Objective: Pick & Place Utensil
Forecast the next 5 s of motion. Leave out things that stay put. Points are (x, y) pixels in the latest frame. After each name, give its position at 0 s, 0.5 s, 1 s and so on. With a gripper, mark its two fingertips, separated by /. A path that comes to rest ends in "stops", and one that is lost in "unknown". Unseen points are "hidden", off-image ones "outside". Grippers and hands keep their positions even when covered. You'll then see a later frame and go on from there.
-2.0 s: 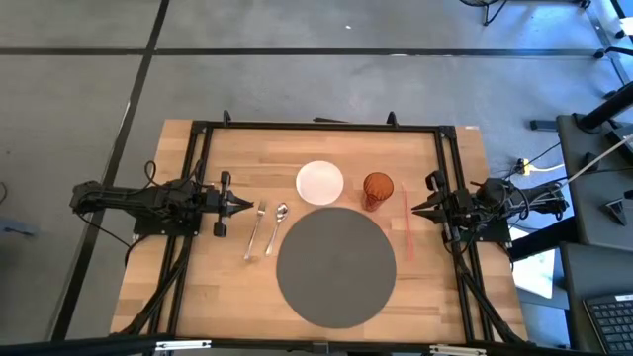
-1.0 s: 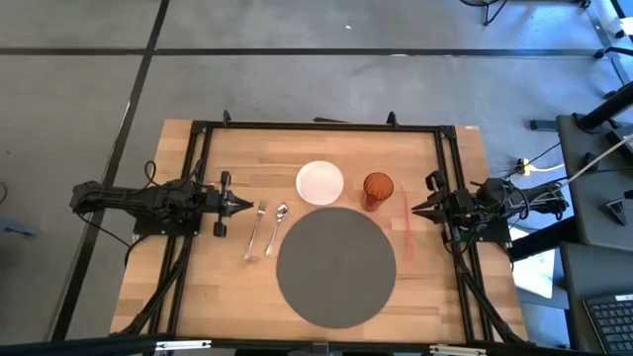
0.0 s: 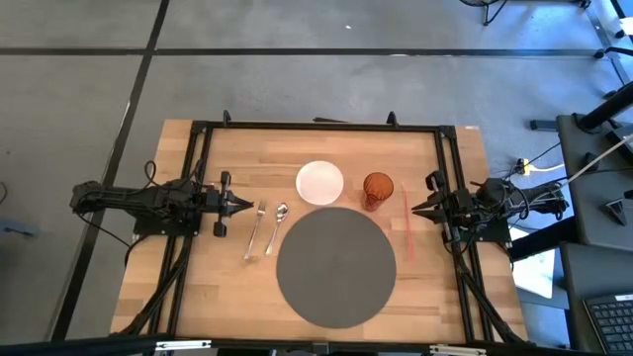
robot's left gripper: (253, 205)/(253, 206) (254, 205)/(253, 206) (253, 205)/(253, 206) (253, 204)/(253, 204) (252, 203)/(252, 203) (253, 203)/(252, 203) (253, 198)/(253, 198) (252, 192)/(252, 192) (254, 190)/(254, 191) (256, 188)/(256, 189) (254, 181)/(254, 181)
robot's right gripper: (413, 212)/(412, 209) (413, 212)/(412, 209) (413, 212)/(412, 209) (413, 212)/(412, 209) (413, 212)/(412, 209) (413, 212)/(412, 209) (413, 211)/(412, 210) (410, 197)/(410, 196) stops

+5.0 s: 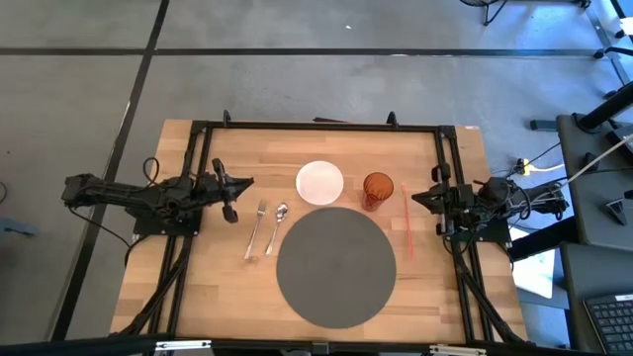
robot's left gripper: (254, 181)/(254, 181) (253, 178)/(253, 178) (252, 175)/(252, 175) (251, 173)/(251, 173) (252, 174)/(252, 175) (251, 172)/(251, 173) (250, 171)/(250, 172) (252, 175)/(252, 175) (278, 183)/(278, 183) (315, 201)/(315, 201) (317, 198)/(316, 206)

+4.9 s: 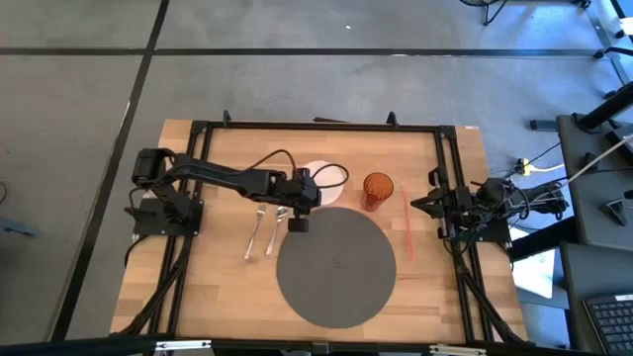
white plate: (319, 183) (319, 183) (319, 183) (319, 181) (316, 181) (311, 182) (304, 196) (303, 215) (317, 227) (328, 242) (337, 260)
robot's left gripper: (316, 200)/(315, 205) (317, 193)/(316, 206) (319, 196)/(317, 208) (318, 192)/(317, 203) (317, 200)/(317, 200) (313, 202)/(313, 202) (294, 226)/(294, 226) (293, 233)/(293, 233) (305, 246)/(305, 246) (322, 271)/(322, 271) (322, 284)/(322, 284)

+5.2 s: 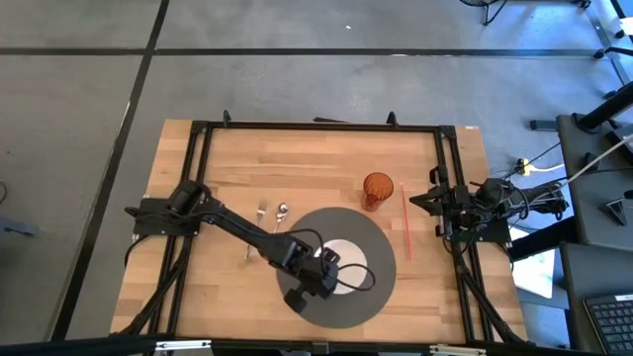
robot's left gripper: (325, 290)/(325, 290) (324, 289)/(324, 289) (327, 290)/(324, 293) (314, 260)/(314, 261) (289, 199)/(289, 199) (273, 199)/(273, 199) (252, 196)/(252, 196) (253, 198)/(253, 198) (254, 198)/(254, 198) (254, 198)/(254, 198) (252, 185)/(252, 185)

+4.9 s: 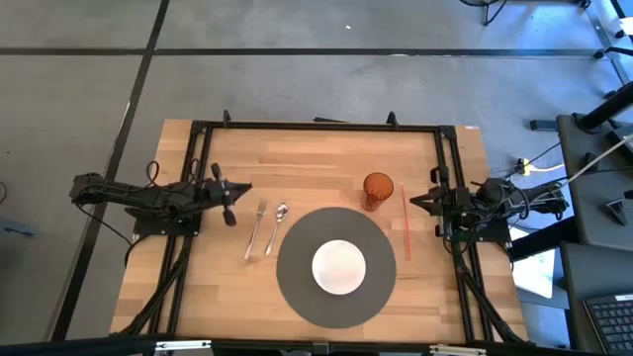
metal spoon: (277, 226) (277, 226) (277, 226) (277, 226) (277, 226) (277, 226) (277, 227) (274, 225) (268, 219) (263, 213) (250, 201)
robot's left gripper: (252, 186)/(252, 186) (257, 191)/(257, 191) (276, 209)/(276, 210) (278, 216)/(281, 222) (275, 229)/(279, 236) (276, 224)/(280, 231) (275, 224)/(279, 232) (281, 228)/(281, 229) (291, 221)/(291, 222) (272, 204)/(272, 205) (251, 198)/(251, 198)

